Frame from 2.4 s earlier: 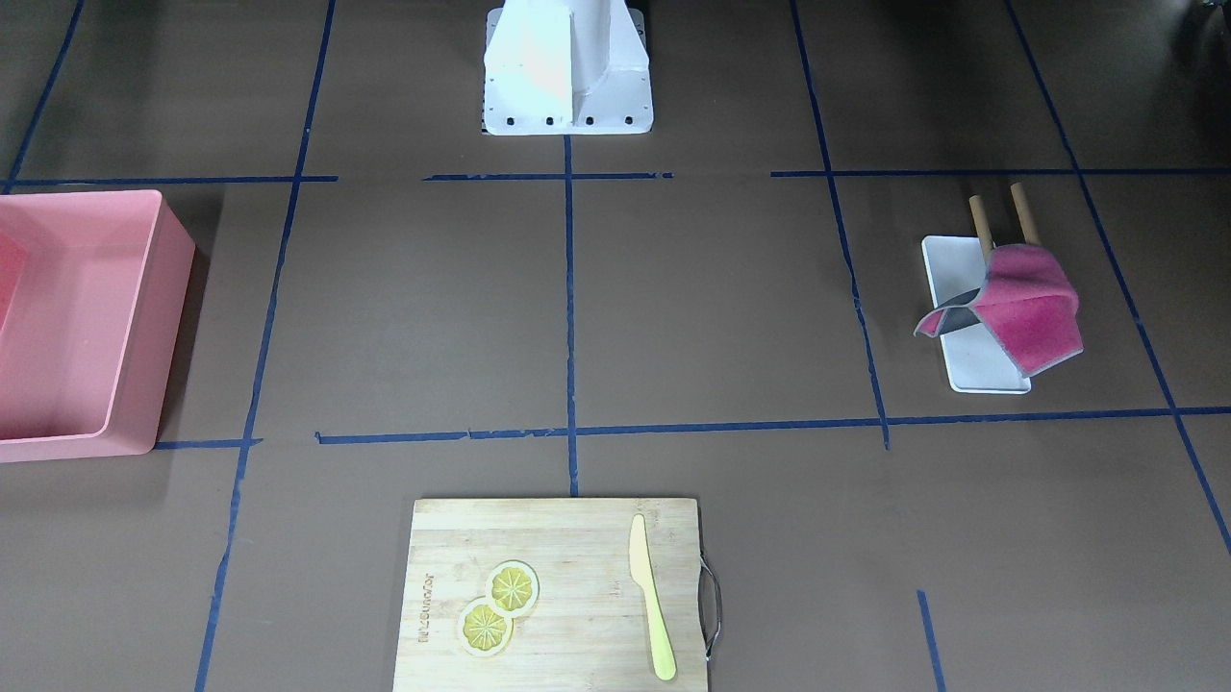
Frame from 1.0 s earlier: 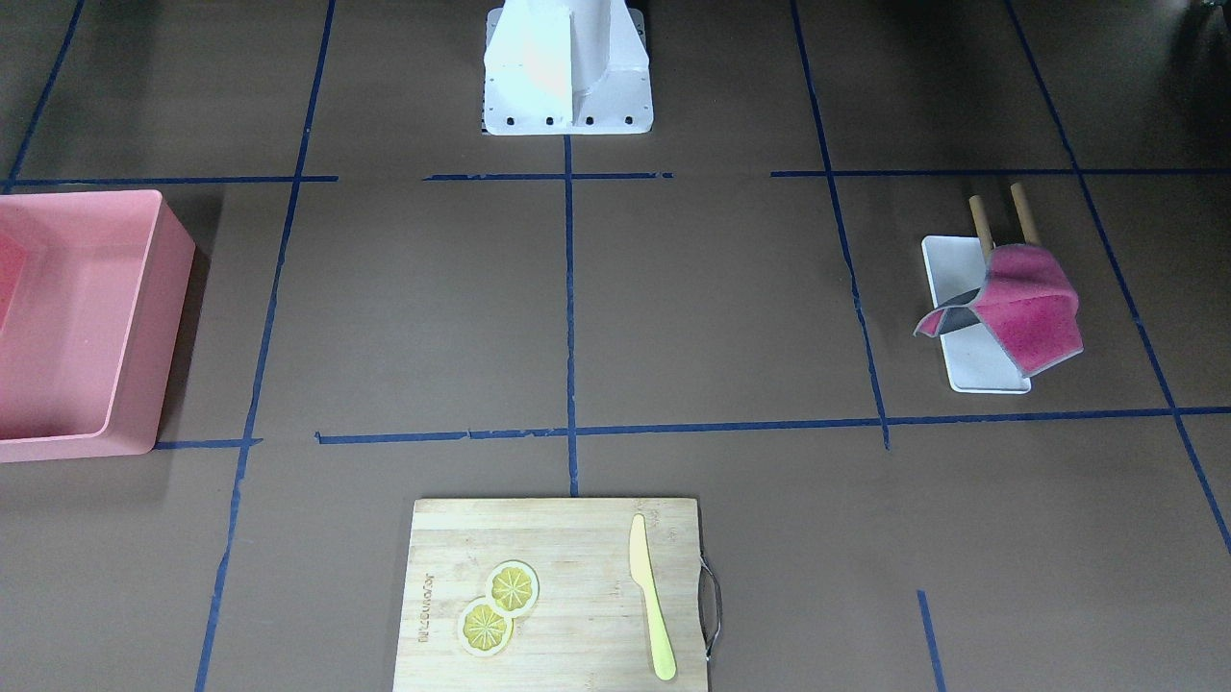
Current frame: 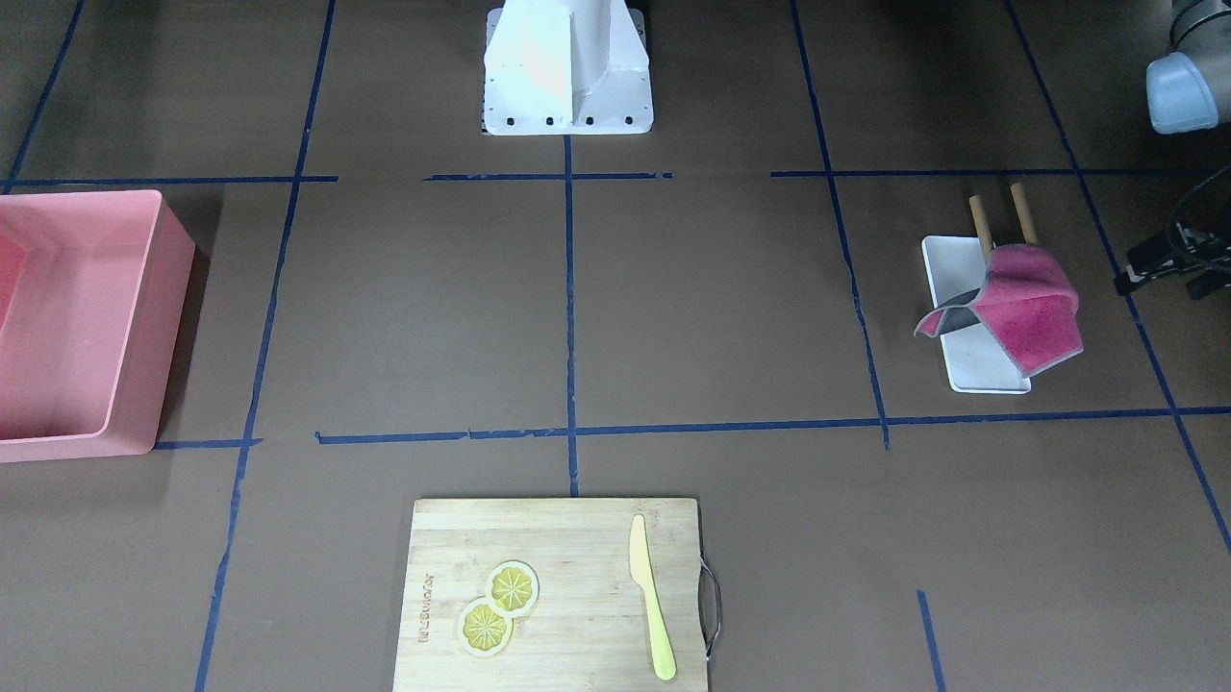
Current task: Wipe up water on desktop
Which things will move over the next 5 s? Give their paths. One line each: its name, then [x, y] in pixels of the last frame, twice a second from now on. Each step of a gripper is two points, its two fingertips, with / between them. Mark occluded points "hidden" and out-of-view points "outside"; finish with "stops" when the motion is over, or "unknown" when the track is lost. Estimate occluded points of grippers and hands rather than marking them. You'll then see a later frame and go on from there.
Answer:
pink cloth: [1014, 311] [1014, 311] [1014, 311] [1015, 313] [1013, 313] [1005, 310] [865, 309] [729, 302] [645, 289] [560, 276] [511, 261]
robot's left gripper: [1185, 294]/[1117, 290] [1124, 303]/[1065, 301] [1094, 301]/[1041, 299] [1075, 299]/[1030, 297] [1052, 299]/[1047, 299] [1039, 289]/[1034, 288] [901, 290]/[896, 291] [693, 292]/[688, 293] [574, 284]/[569, 285] [528, 257]/[523, 259] [511, 236]/[506, 237]
robot's right gripper: outside outside outside outside outside outside [45, 300]/outside [265, 256]/[191, 286] [445, 217]/[373, 252] [534, 190]/[466, 224] [543, 197]/[473, 228]

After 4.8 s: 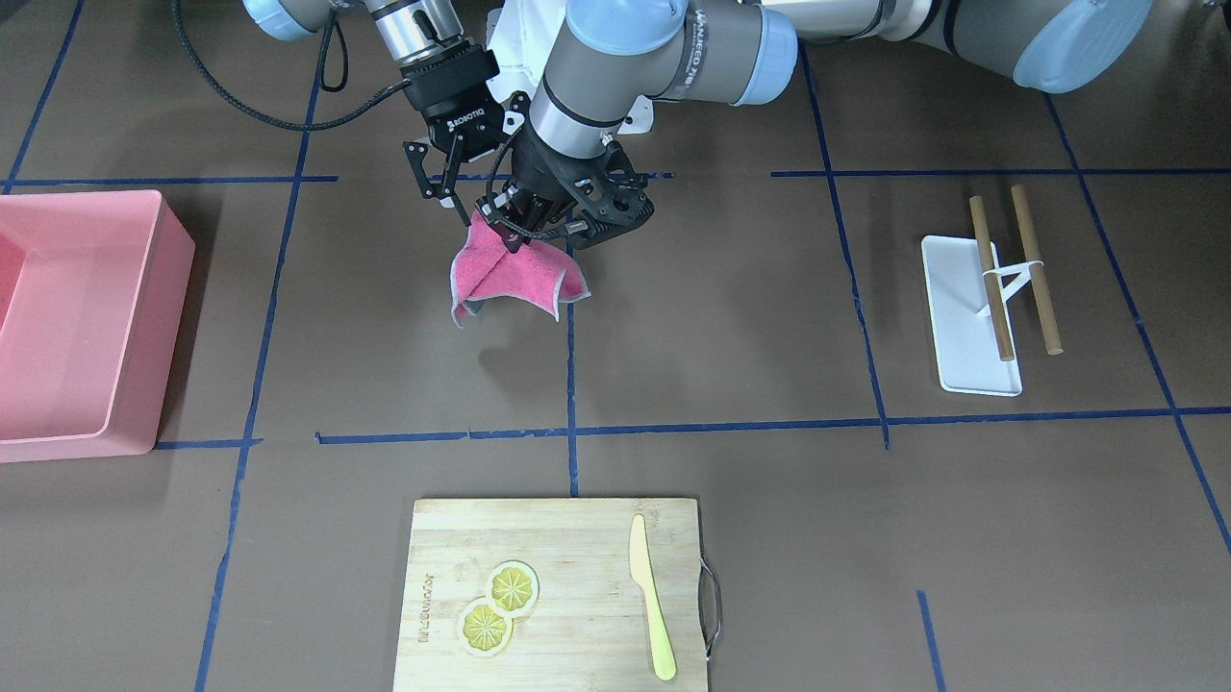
pink cloth: [516, 269] [505, 252] [508, 247] [512, 243] [517, 239] [504, 237] [427, 254] [323, 279] [388, 286] [453, 294] [492, 297]
robot's left gripper: [517, 246]/[512, 247] [506, 224]/[501, 226] [499, 213]/[494, 215] [498, 211]/[491, 213] [511, 191]/[466, 200] [535, 201]/[482, 209] [635, 239]/[584, 244] [719, 279]/[670, 286] [802, 313]/[751, 318] [836, 318]/[785, 324] [866, 323]/[816, 331]
robot's right gripper: [543, 190]/[474, 223] [541, 202]/[471, 232] [534, 213]/[478, 236] [511, 228]/[498, 233] [511, 226]/[500, 230] [494, 229]/[484, 232] [404, 267]/[393, 269] [316, 270]/[305, 270] [404, 261]/[394, 261] [515, 268]/[505, 268] [392, 297]/[382, 296]

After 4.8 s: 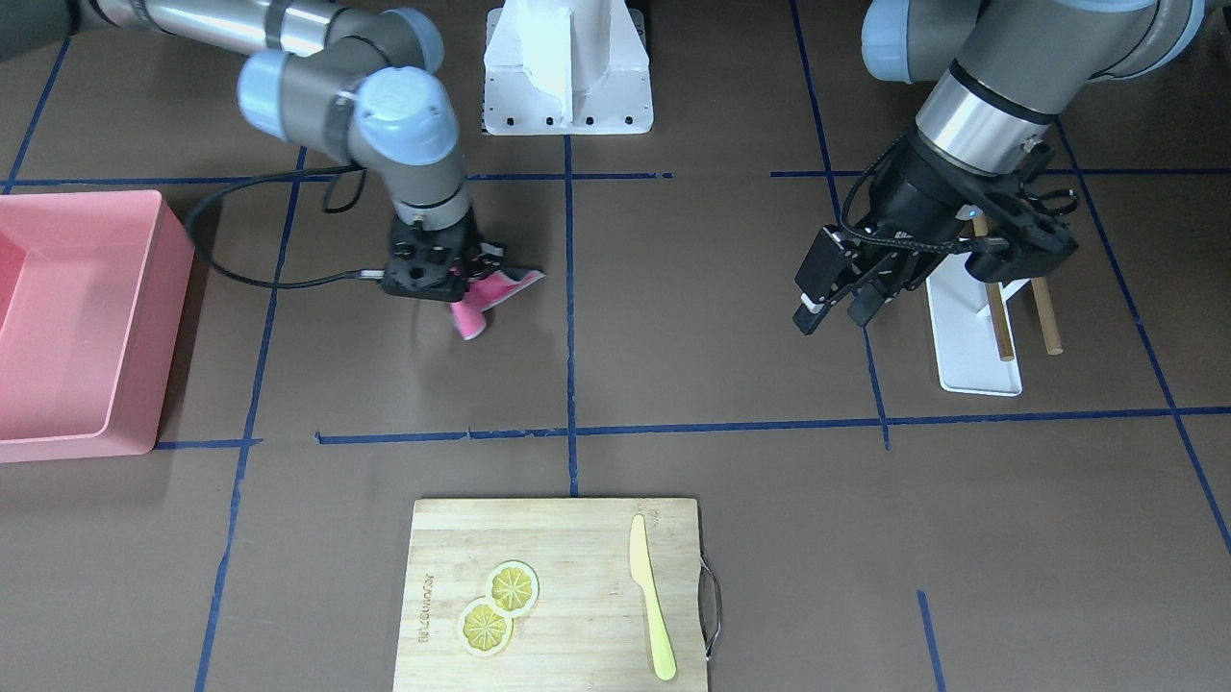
pink cloth: [487, 298] [497, 297] [508, 295] [519, 294] [485, 294] [389, 294] [438, 292] [434, 289] [334, 287] [238, 295] [145, 309]
robot's left gripper: [851, 321]/[800, 328] [887, 327]/[837, 335] [977, 332]/[924, 337] [1033, 329]/[978, 331] [1038, 329]/[983, 331] [1041, 329]/[984, 331] [1052, 327]/[989, 330] [1062, 325]/[991, 329] [1067, 327]/[996, 331] [1075, 324]/[1004, 329] [1079, 321]/[1010, 326]
robot's right gripper: [474, 285]/[464, 284] [319, 299]/[308, 298] [380, 290]/[370, 290] [513, 282]/[504, 281] [421, 290]/[411, 289] [329, 291]/[319, 291] [441, 277]/[431, 277] [468, 288]/[459, 287] [340, 284]/[330, 283] [137, 257]/[125, 256] outside

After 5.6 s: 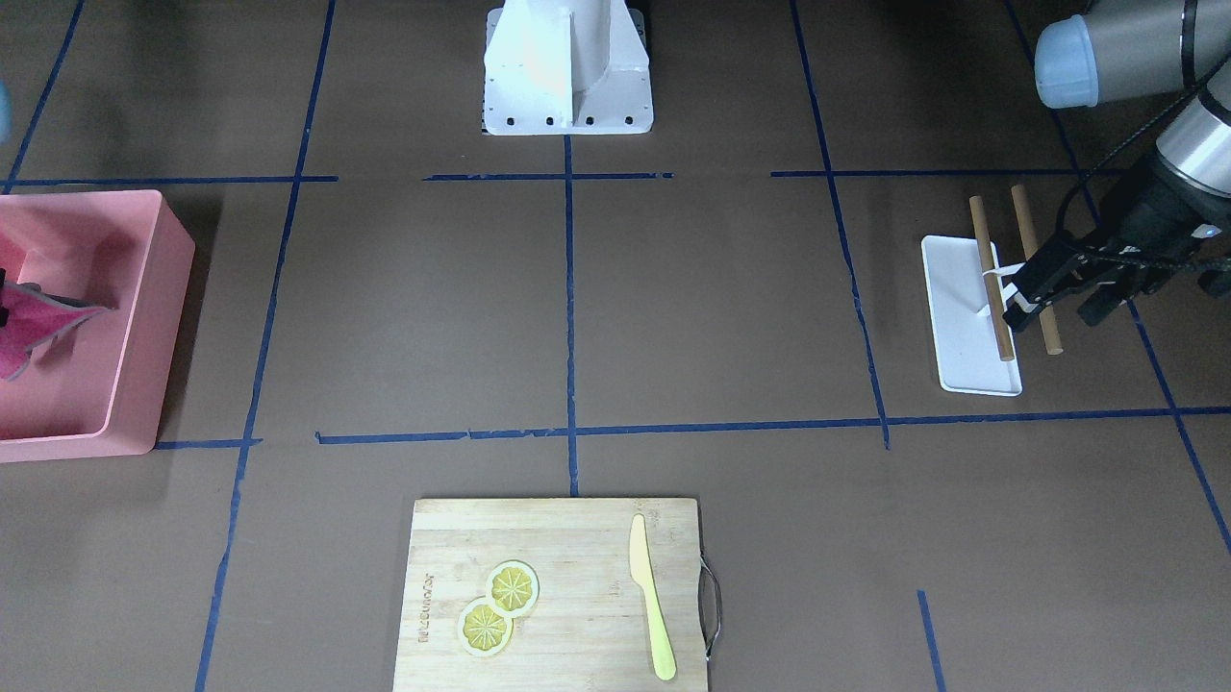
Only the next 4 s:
robot's left gripper: [1082, 321]/[1013, 326] [1085, 316]/[1015, 320] [1172, 313]/[1092, 310] outside outside outside outside stops
robot's right gripper: [22, 330]/[10, 331] [44, 325]/outside outside outside outside outside outside outside outside

